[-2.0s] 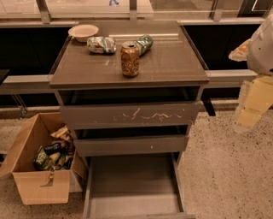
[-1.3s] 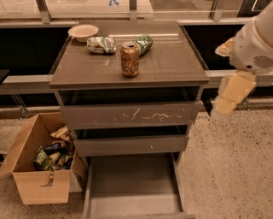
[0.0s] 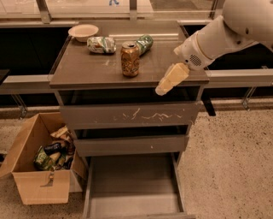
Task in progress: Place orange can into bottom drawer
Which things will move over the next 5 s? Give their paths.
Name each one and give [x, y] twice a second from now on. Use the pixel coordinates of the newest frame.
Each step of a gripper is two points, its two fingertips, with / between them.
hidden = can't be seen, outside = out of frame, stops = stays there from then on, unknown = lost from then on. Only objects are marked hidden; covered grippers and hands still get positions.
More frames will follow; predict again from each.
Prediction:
orange can: [130, 59] [130, 59] [130, 59] [130, 59] [130, 59] [130, 59] [130, 59] [130, 59] [131, 59] [133, 58] [139, 60]
robot gripper: [158, 92]/[174, 50] [152, 88]/[169, 51] [144, 83]/[162, 50] [138, 79]/[156, 48] [134, 74]/[154, 44] [130, 69]/[152, 40] [128, 64]/[151, 34] [123, 60]/[143, 34] [121, 55]/[136, 37] [123, 53]/[134, 40] [129, 56]/[139, 41]

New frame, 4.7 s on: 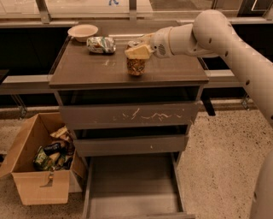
orange can: [136, 58] [141, 61] [141, 67] [139, 87] [137, 103] [135, 117] [134, 131] [133, 151] [131, 171] [129, 180] [130, 180]
robot gripper: [126, 53]/[136, 40] [131, 57]/[141, 42] [131, 63]/[141, 47] [129, 84]/[138, 66] [128, 100]/[136, 82] [126, 115]/[134, 97] [125, 130]/[133, 112] [125, 152]/[131, 134] [124, 172]/[129, 155] [124, 181]/[128, 165] [125, 181]/[128, 165]

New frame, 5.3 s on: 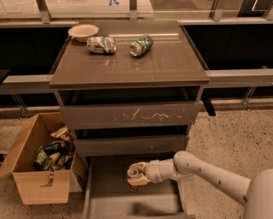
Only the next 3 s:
orange can: [134, 179] [136, 180] [138, 183] [138, 185] [137, 186] [138, 187] [141, 187]
robot gripper: [128, 181]/[131, 166] [131, 183]/[133, 168] [133, 186]/[135, 172] [134, 188]/[135, 175] [133, 189]/[134, 176] [133, 191]/[135, 176] [135, 196]/[136, 176]

